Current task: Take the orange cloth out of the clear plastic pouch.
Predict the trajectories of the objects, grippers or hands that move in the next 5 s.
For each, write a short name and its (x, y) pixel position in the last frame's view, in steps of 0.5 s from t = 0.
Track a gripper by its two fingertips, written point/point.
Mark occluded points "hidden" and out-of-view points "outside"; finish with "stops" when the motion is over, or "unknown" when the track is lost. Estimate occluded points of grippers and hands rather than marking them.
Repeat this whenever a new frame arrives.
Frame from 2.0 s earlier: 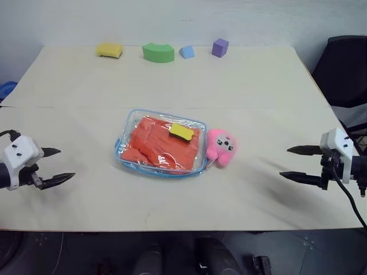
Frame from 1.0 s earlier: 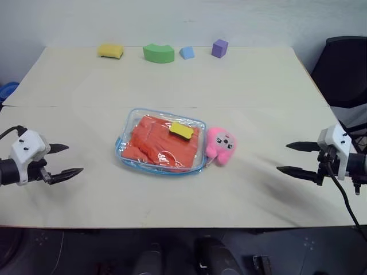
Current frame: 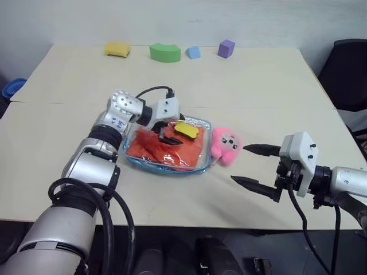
yellow and black eraser: (182, 131) (186, 133) (161, 133) (75, 141) (50, 154) hidden hidden (42, 161) (42, 161) hidden hidden
pink plush keychain toy: (221, 147) (221, 147) (221, 147) (221, 147) (221, 147) (221, 147) (222, 146) (222, 144) (222, 144) (224, 143) (211, 167)
left gripper: (185, 119)/(183, 143) (189, 126)/(190, 141) (161, 127)/(162, 139) (72, 137)/(78, 146) (40, 143)/(49, 162) (109, 141)/(112, 165) (136, 148)/(136, 165) (142, 160)/(142, 168) (143, 153)/(145, 172) (146, 143)/(151, 163) (163, 142)/(168, 161)
right gripper: (243, 148)/(231, 176) (244, 146)/(229, 174) (234, 141)/(223, 171) (214, 142)/(209, 173) (213, 144)/(211, 173) (224, 149)/(221, 180) (231, 148)/(222, 178) (235, 142)/(222, 167) (236, 131)/(220, 143) (233, 134)/(222, 139) (218, 162)/(214, 167)

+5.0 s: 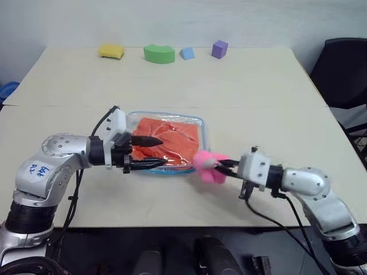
clear plastic pouch with blue trim: (165, 143) (167, 144) (167, 144) (166, 144) (164, 143) (167, 141) (179, 144) (181, 147) stops
orange cloth: (165, 143) (167, 144) (167, 144) (166, 144) (163, 143) (167, 142) (178, 144) (180, 147) stops
pink plush keychain toy: (211, 167) (194, 190) (195, 189) (196, 187) (195, 186) (165, 187) (89, 155) (109, 163) stops
left gripper: (163, 142)/(168, 161) (174, 150)/(176, 169) (185, 165)/(185, 179) (190, 179)/(190, 186) (188, 178)/(189, 184) (157, 186)/(159, 191) (80, 153)/(83, 156) (96, 159)/(106, 167) (113, 132)/(118, 148) (160, 152)/(159, 170) (158, 158)/(157, 168)
right gripper: (218, 162)/(214, 167) (195, 178)/(196, 199) (200, 167)/(203, 190) (206, 154)/(211, 174) (197, 158)/(201, 164) (205, 156)/(208, 159) (219, 160)/(222, 163) (226, 155)/(229, 175) (233, 166)/(233, 195) (230, 169)/(227, 197) (229, 169)/(226, 197)

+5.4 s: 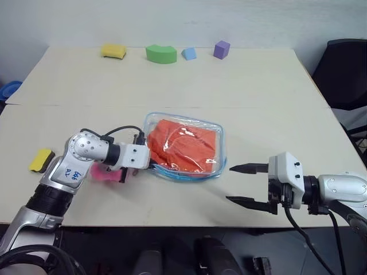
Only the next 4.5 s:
clear plastic pouch with blue trim: (184, 147) (199, 148) (205, 148) (208, 147) (209, 146) (213, 147) (217, 147) (186, 139) (195, 144) (196, 144)
orange cloth: (182, 147) (198, 148) (206, 148) (208, 147) (208, 146) (212, 147) (226, 171) (287, 188) (283, 159) (279, 148)
pink plush keychain toy: (110, 165) (131, 170) (142, 171) (146, 172) (151, 173) (155, 172) (166, 170) (147, 170) (148, 179) (149, 183)
left gripper: (157, 163)/(156, 167) (180, 159)/(182, 163) (191, 158)/(194, 163) (195, 156)/(198, 160) (197, 153)/(200, 157) (198, 151)/(202, 154) (198, 140)/(201, 143) (163, 138)/(165, 140) (170, 147)/(173, 155) (167, 141)/(173, 152)
right gripper: (229, 169)/(225, 197) (220, 173)/(218, 185) (209, 170)/(207, 173) (206, 168)/(204, 172) (202, 160)/(199, 166) (210, 160)/(209, 163) (228, 186)/(230, 190) (296, 198)/(299, 201) (285, 171)/(277, 179) (286, 157)/(274, 174)

